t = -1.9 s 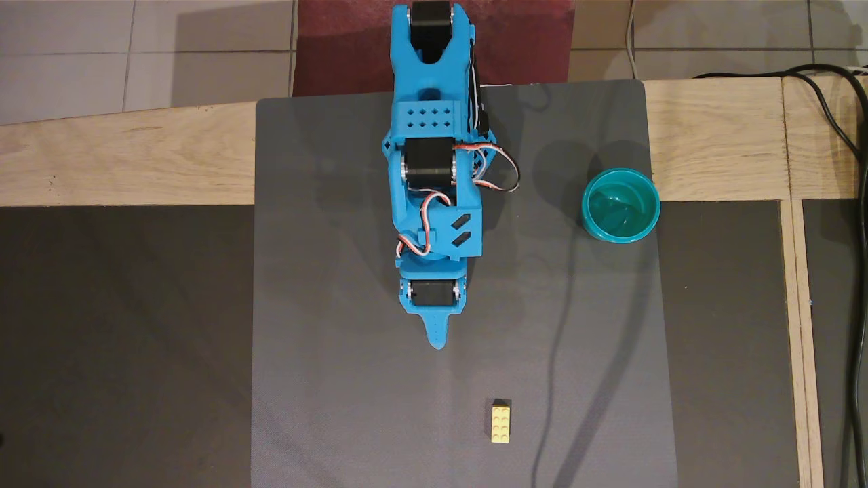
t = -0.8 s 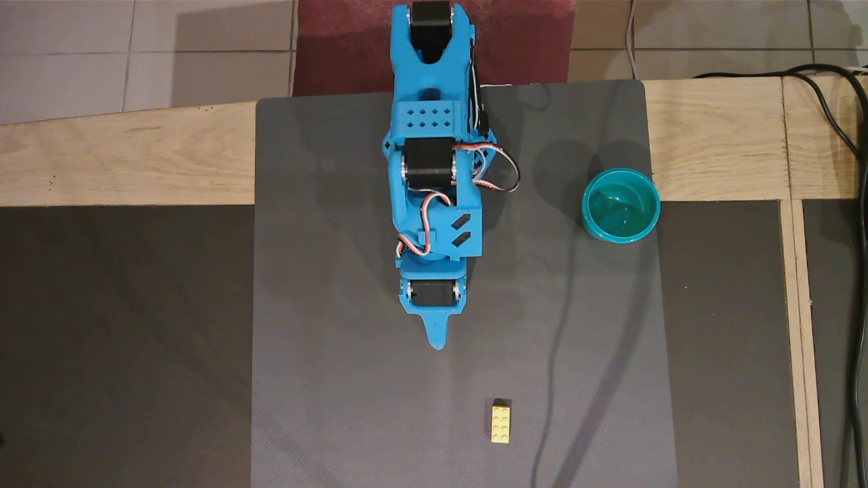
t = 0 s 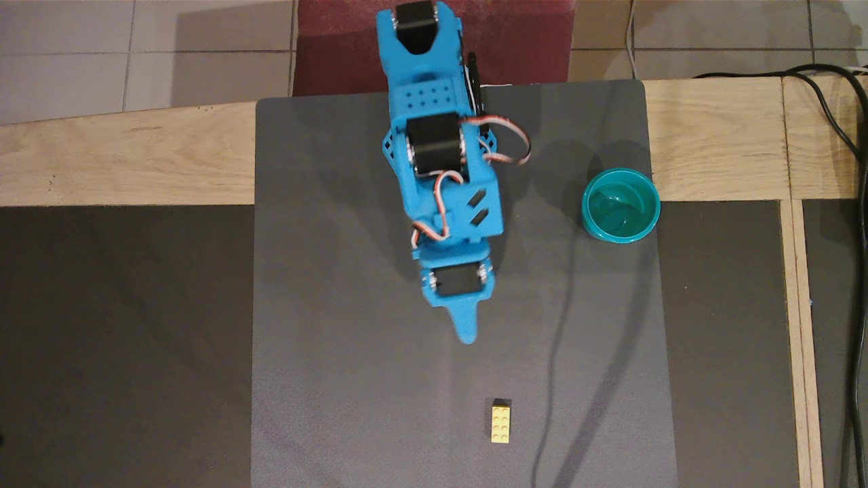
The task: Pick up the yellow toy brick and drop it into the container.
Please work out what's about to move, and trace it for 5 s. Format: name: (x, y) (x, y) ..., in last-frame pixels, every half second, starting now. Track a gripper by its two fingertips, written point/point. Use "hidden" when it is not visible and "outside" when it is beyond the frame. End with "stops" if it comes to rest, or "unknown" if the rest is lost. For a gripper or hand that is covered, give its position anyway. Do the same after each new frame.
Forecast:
blue robot gripper: (468, 342)/(467, 335) (488, 343)/(487, 336) (502, 388)/(496, 383) (499, 410)/(490, 407) (500, 409)/(488, 408) (500, 408)/(485, 408) (514, 406)/(485, 408) (525, 409)/(481, 410) (529, 415)/(477, 415) (527, 420)/(478, 420) (525, 424)/(480, 424)

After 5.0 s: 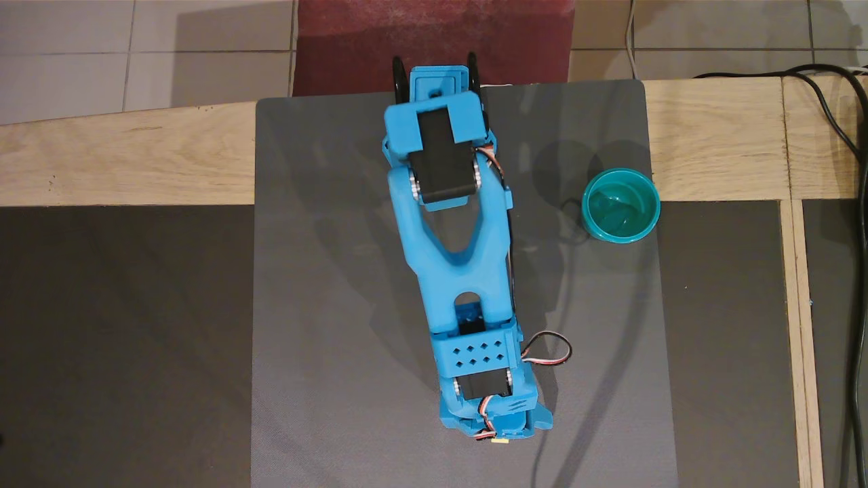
yellow toy brick: (500, 423) (491, 424) hidden (591, 349) (630, 242) (646, 195) (639, 199) (628, 206) (615, 212) hidden (609, 213)
blue robot gripper: (525, 424)/(480, 424) (502, 424)/(481, 424) (519, 410)/(498, 409) (603, 345)/(579, 345) (641, 236)/(617, 242) (657, 188)/(633, 196) (650, 192)/(627, 201) (649, 192)/(622, 202) (651, 202)/(624, 213) (555, 312)/(541, 306) (432, 333)/(432, 326)

